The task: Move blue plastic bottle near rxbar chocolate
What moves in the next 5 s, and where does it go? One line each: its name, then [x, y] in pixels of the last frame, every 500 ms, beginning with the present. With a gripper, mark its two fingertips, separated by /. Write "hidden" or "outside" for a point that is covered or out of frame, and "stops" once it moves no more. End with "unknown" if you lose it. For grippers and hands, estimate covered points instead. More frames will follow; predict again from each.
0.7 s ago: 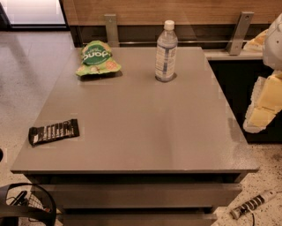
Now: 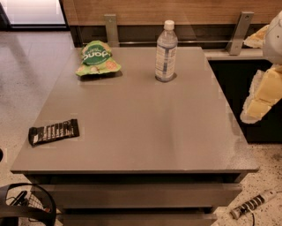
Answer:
robot gripper: [245, 119]/[245, 42] [228, 91]/[244, 26] [214, 74]/[241, 23] [206, 64]/[239, 27] [195, 60]/[229, 28] [182, 58]/[214, 28] [167, 56]/[200, 29] [158, 57]/[190, 32] [153, 56]/[180, 34] [152, 53]/[170, 37] [154, 49]/[160, 41]

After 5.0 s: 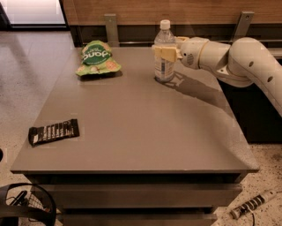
clear plastic bottle with blue label: [165, 53] [163, 53] [163, 46] [161, 39] [155, 39] [139, 57] [123, 74] [118, 87] [113, 100] [110, 106] [107, 108]
robot gripper: [154, 49]/[160, 41] [153, 49]/[159, 41] [152, 41]/[158, 33] [148, 34]/[155, 24] [141, 34]/[148, 22] [125, 54]/[133, 40] [110, 74]/[118, 57] [104, 87]/[112, 70] [99, 101]/[107, 83] [96, 106]/[104, 88] [93, 108]/[101, 90]

